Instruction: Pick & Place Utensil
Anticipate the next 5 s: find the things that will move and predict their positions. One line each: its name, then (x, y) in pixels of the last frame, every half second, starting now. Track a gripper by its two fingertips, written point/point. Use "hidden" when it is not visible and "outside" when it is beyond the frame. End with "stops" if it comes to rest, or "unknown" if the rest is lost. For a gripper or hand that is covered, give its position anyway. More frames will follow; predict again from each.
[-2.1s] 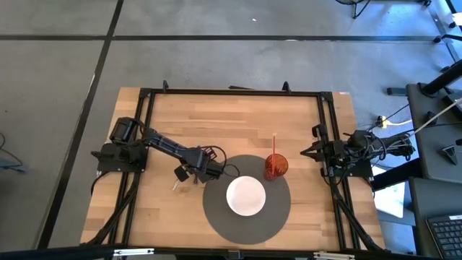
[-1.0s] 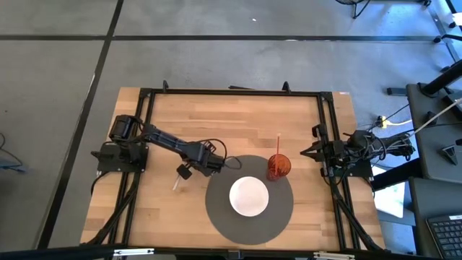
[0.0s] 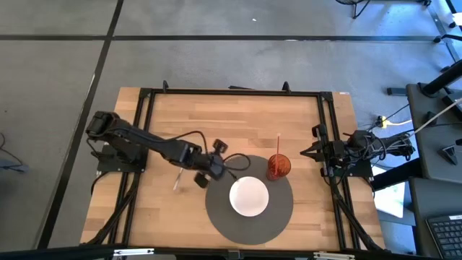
metal spoon: (222, 167) (237, 178) (251, 189) (260, 197) (253, 199) stops
robot's left gripper: (222, 163)/(222, 163) (253, 195)/(253, 195) (261, 198)/(261, 198) (260, 198)/(260, 198) (260, 197)/(259, 200) (247, 184)/(245, 189) (206, 132)/(206, 132) (189, 145)/(189, 145) (186, 155)/(190, 160) (182, 160)/(188, 166) (183, 162)/(186, 165)

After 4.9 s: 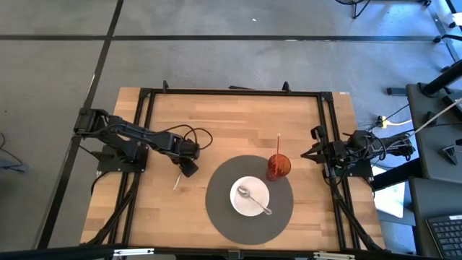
metal fork: (181, 172) (183, 162) (209, 175) (234, 189) (244, 194) stops
robot's left gripper: (183, 161)/(187, 166) (186, 162)/(186, 162) (211, 162)/(211, 162) (244, 200)/(244, 200) (246, 189)/(245, 189) (248, 191)/(247, 193) (237, 174)/(237, 174) (217, 143)/(217, 143) (188, 140)/(188, 140) (184, 148)/(184, 148) (185, 151)/(185, 151)

